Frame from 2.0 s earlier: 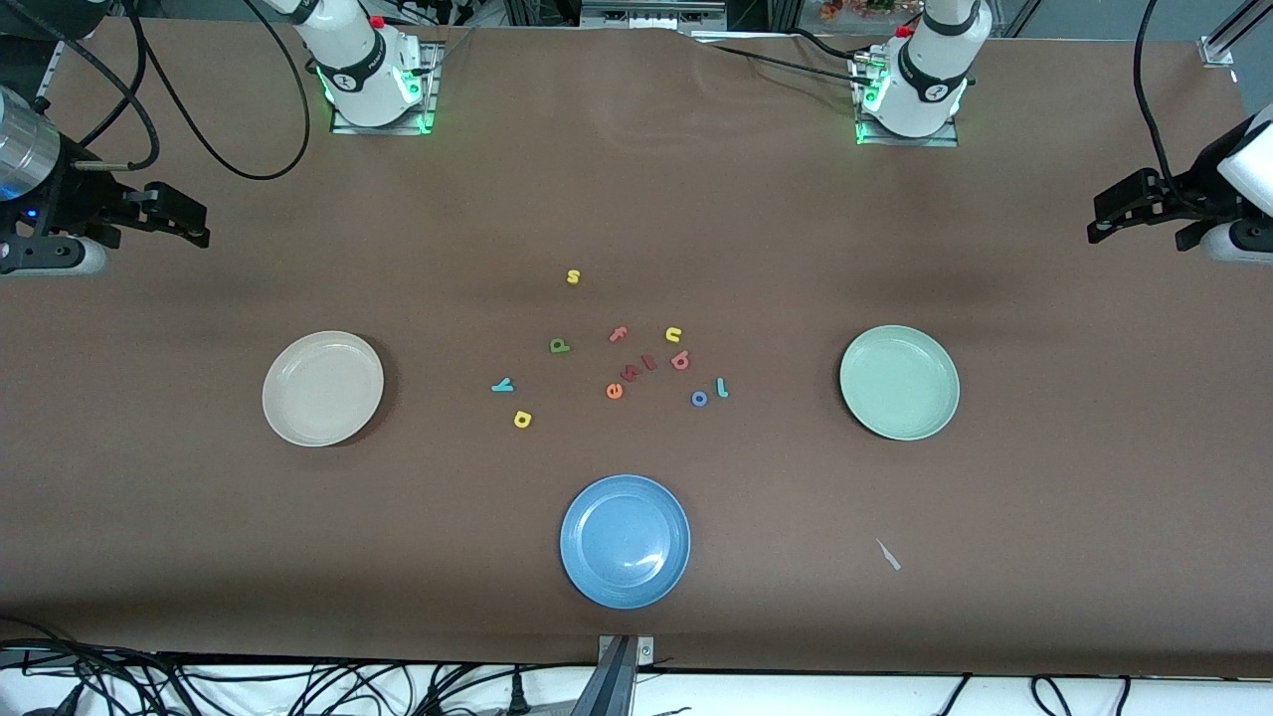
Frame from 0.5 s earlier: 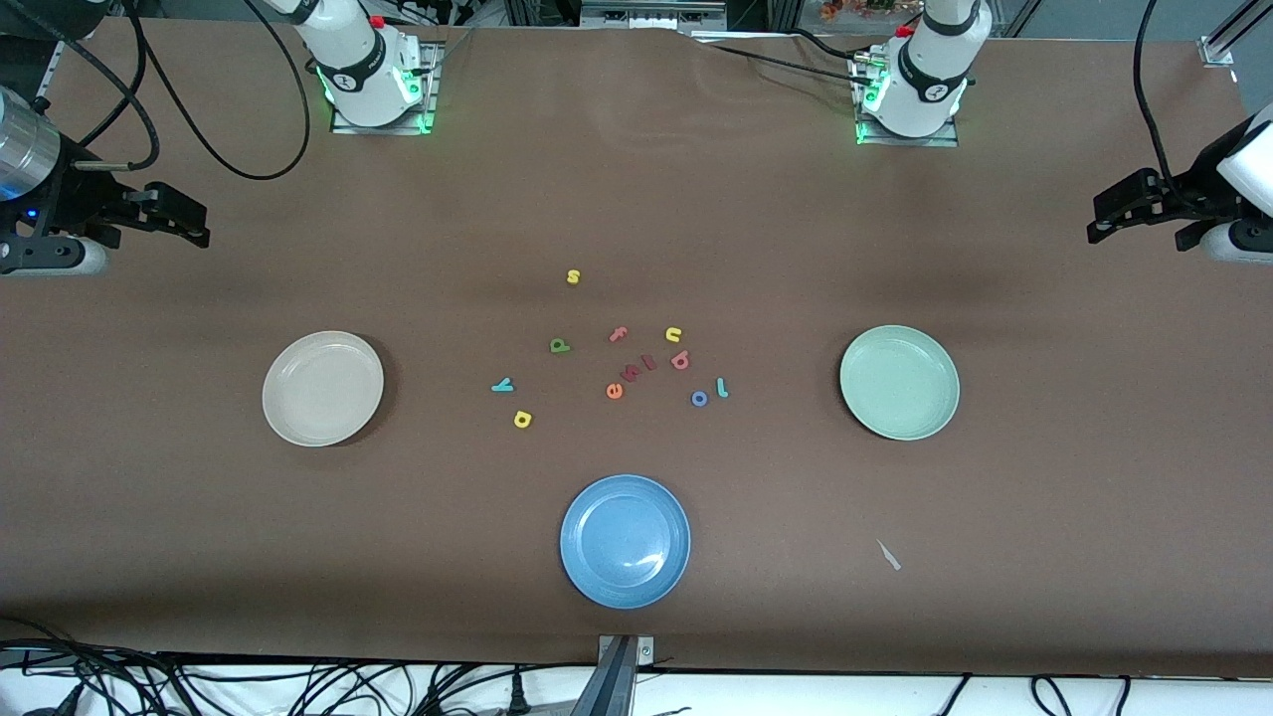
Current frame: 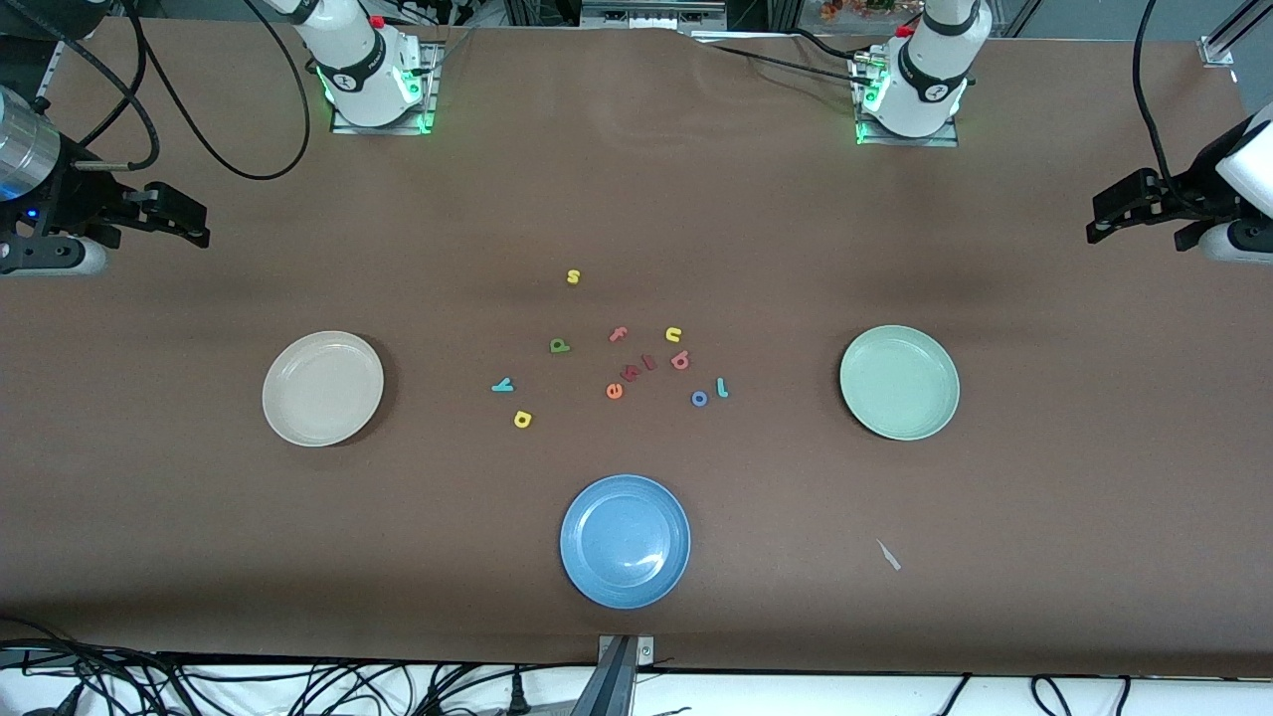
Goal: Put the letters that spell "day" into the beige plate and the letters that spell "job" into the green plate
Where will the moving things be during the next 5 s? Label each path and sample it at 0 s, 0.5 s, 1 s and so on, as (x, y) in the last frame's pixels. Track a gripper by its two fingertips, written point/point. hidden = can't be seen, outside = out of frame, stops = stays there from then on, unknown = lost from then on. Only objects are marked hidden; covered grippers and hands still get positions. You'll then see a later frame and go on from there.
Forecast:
robot's left gripper: (1095, 238)/(1178, 246) (1093, 238)/(1177, 246) (1090, 236)/(1173, 244) (1090, 236)/(1172, 243) (1089, 236)/(1172, 243) (1087, 231)/(1169, 239) (1085, 227)/(1167, 235) (1082, 221)/(1163, 229) (1063, 216)/(1144, 227) stops
robot's right gripper: (123, 241)/(204, 241) (123, 241)/(204, 241) (123, 242)/(204, 241) (123, 242)/(204, 241) (123, 242)/(204, 241) (123, 242)/(204, 241) (123, 242)/(204, 241) (126, 241)/(206, 241) (139, 243)/(217, 241) (191, 261)/(264, 254) (222, 280)/(292, 273)

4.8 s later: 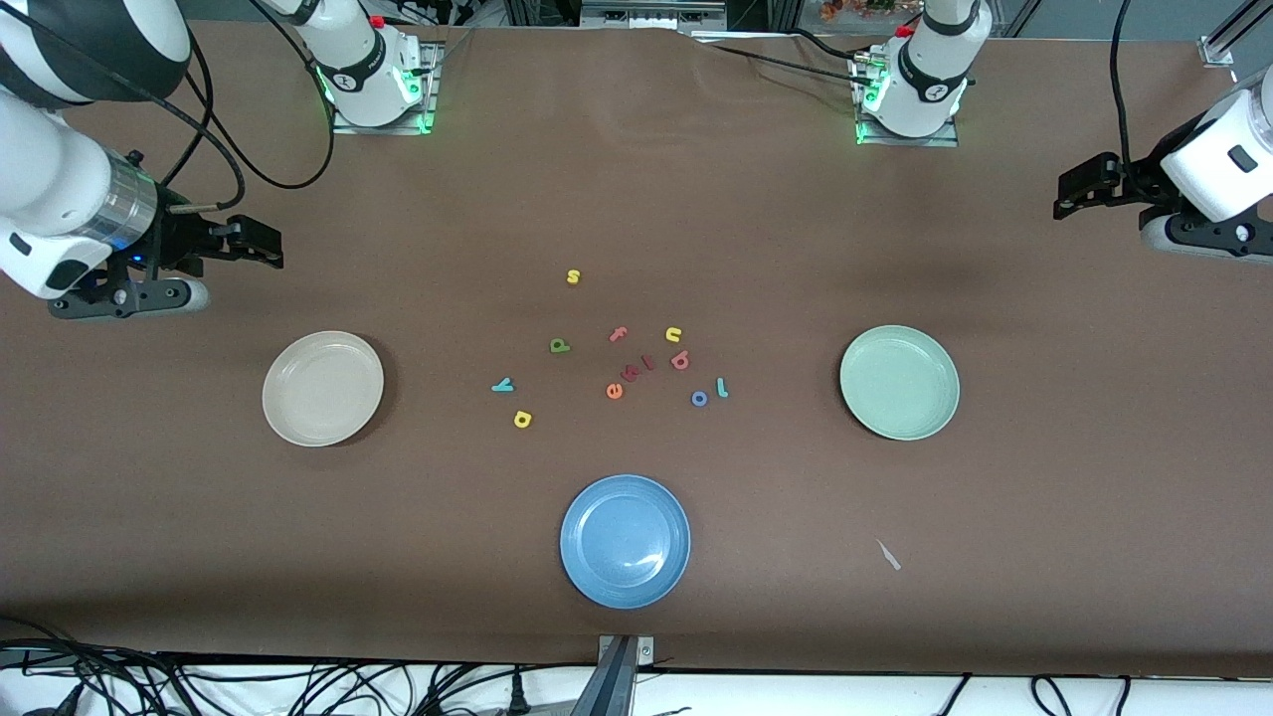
robot's left gripper: (1062, 214)/(1142, 225) (1058, 212)/(1138, 224) (1042, 209)/(1121, 222) (937, 240)/(1009, 264) (829, 307)/(895, 320) (743, 305)/(804, 318) (721, 315)/(777, 327) (711, 349)/(759, 348) (712, 357)/(738, 354) (712, 364)/(736, 361) (713, 368)/(735, 364)
robot's right gripper: (205, 270)/(277, 263) (251, 296)/(318, 288) (304, 308)/(368, 297) (367, 303)/(430, 302) (432, 285)/(489, 304) (485, 276)/(527, 315) (480, 282)/(520, 324) (505, 285)/(528, 337) (551, 296)/(563, 349) (557, 294)/(567, 346) (547, 302)/(557, 353)

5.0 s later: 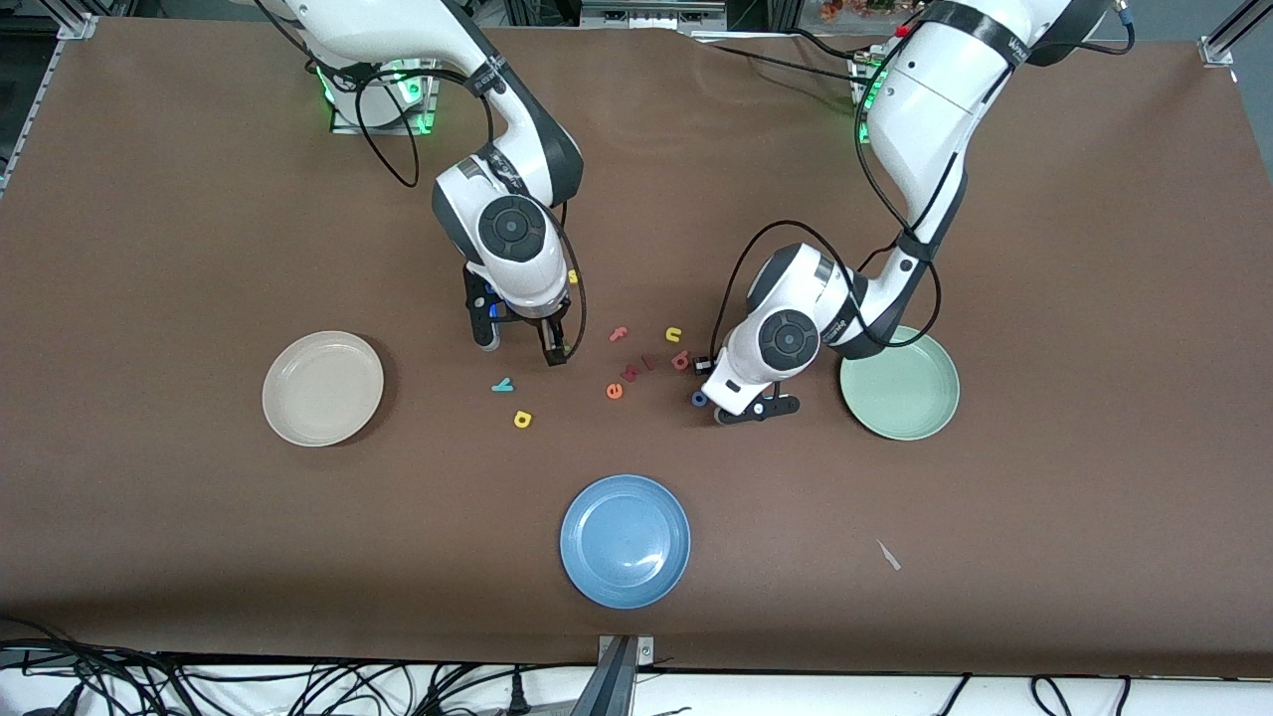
robot's left gripper: (713, 368)/(735, 365) (708, 380)/(728, 377) (711, 381)/(725, 379) (717, 381)/(721, 381) (729, 391)/(733, 391) (802, 382)/(806, 381) (908, 386)/(912, 386) (915, 372)/(919, 372) (905, 367)/(913, 367) (886, 366)/(931, 368) (811, 362)/(866, 375)
robot's right gripper: (548, 303)/(557, 354) (552, 311)/(559, 361) (551, 313)/(559, 361) (552, 318)/(560, 365) (555, 321)/(564, 367) (555, 323)/(564, 368) (556, 328)/(564, 365) (557, 332)/(564, 363) (558, 335)/(564, 362) stops

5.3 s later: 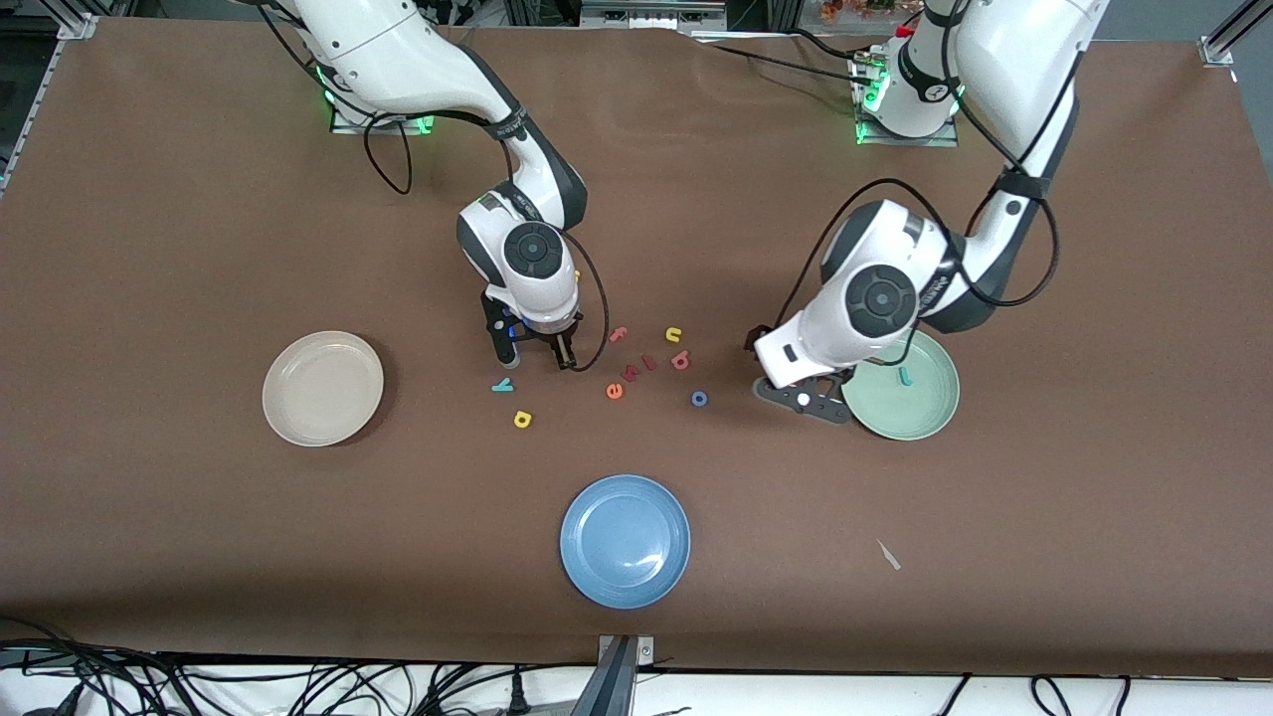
robot's left gripper: (763, 357)/(817, 376) (708, 365)/(758, 388) (676, 358)/(722, 384) (684, 372)/(721, 395) (685, 385)/(714, 404) (689, 391)/(715, 409) (693, 393)/(715, 410) (698, 403)/(709, 411) (746, 414)/(759, 422) (860, 410)/(873, 419) (883, 376)/(895, 384)
robot's right gripper: (560, 344)/(564, 357) (560, 344)/(565, 357) (553, 339)/(560, 351) (540, 332)/(550, 343) (491, 328)/(504, 337) (433, 341)/(448, 348) (365, 363)/(382, 368) (313, 390)/(330, 393) (322, 391)/(338, 392) (315, 388)/(331, 388) (301, 387)/(343, 388)

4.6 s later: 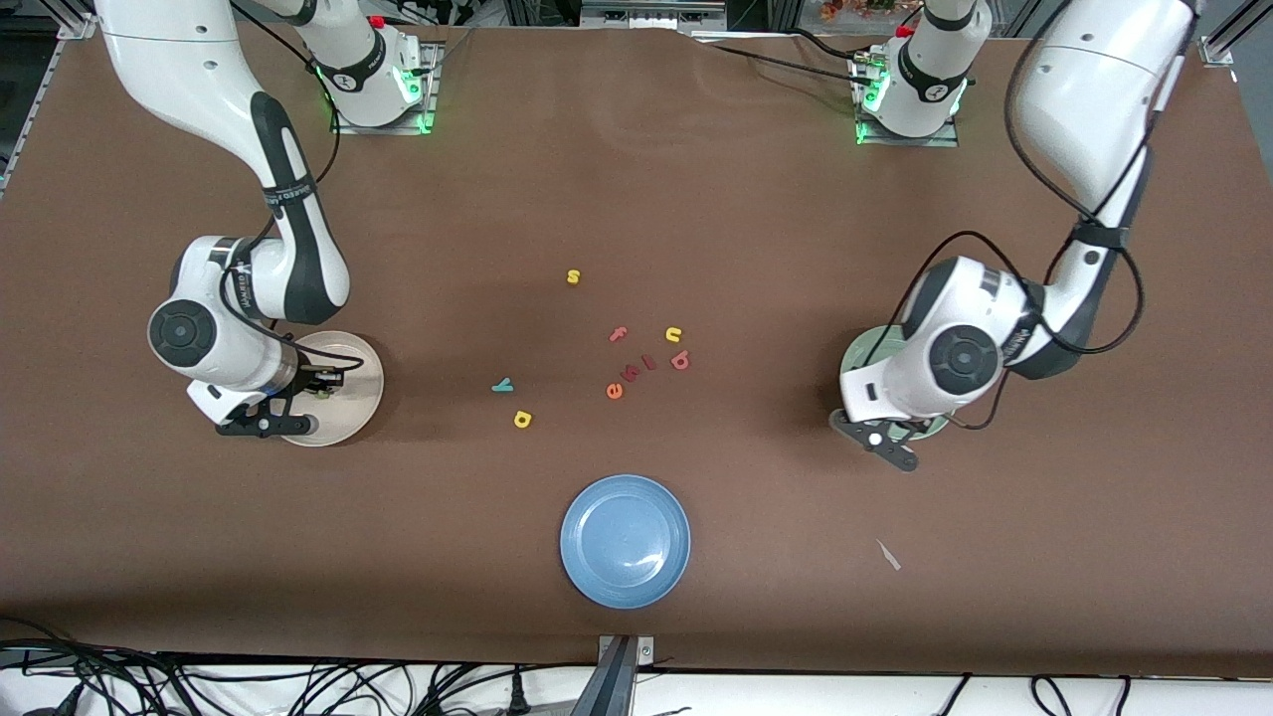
robot's left gripper: (870, 406)/(882, 414) (882, 372)/(894, 380) (871, 361)/(893, 377) (847, 355)/(892, 389) (776, 340)/(819, 378) (683, 316)/(727, 349) (667, 323)/(712, 350) (649, 333)/(683, 355) (667, 349)/(694, 368) stops
robot's right gripper: (314, 388)/(329, 388) (299, 387)/(345, 388) (338, 373)/(387, 389) (406, 353)/(443, 388) (438, 350)/(465, 393) (455, 352)/(474, 400) (461, 351)/(478, 400) (471, 351)/(483, 401) (476, 350)/(481, 401) stops

